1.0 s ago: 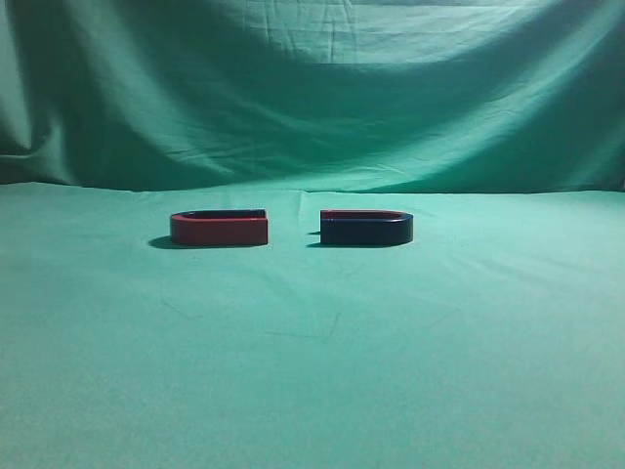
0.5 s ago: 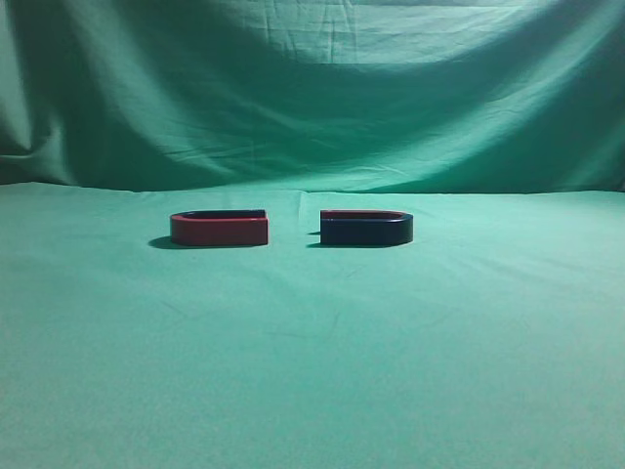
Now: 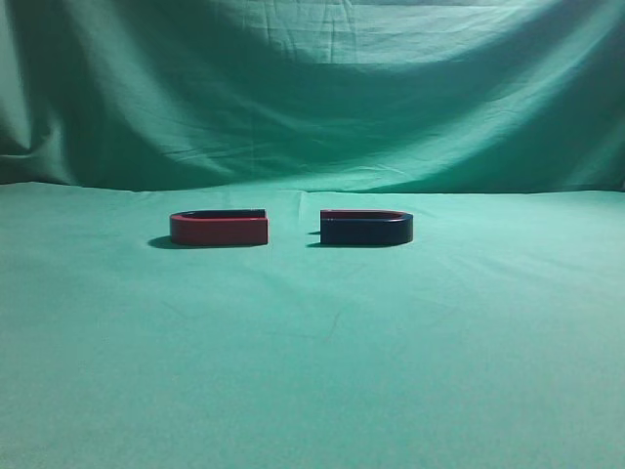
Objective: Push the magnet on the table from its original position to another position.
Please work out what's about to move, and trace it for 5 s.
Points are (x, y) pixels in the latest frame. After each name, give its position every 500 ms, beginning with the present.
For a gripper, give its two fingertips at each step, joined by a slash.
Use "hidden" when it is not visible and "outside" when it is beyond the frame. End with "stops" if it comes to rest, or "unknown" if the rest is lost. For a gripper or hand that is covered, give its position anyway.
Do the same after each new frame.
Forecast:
red and blue horseshoe magnet: (366, 228) (366, 228) (366, 228) (366, 228) (366, 228) (362, 228) (340, 228) (319, 228) stops
robot's right gripper: outside outside outside (588, 20)/(588, 20) (471, 172)/(471, 172) (431, 232)/(431, 232) (392, 228)/(392, 228) (362, 219)/(362, 219) (372, 139)/(372, 139) outside outside

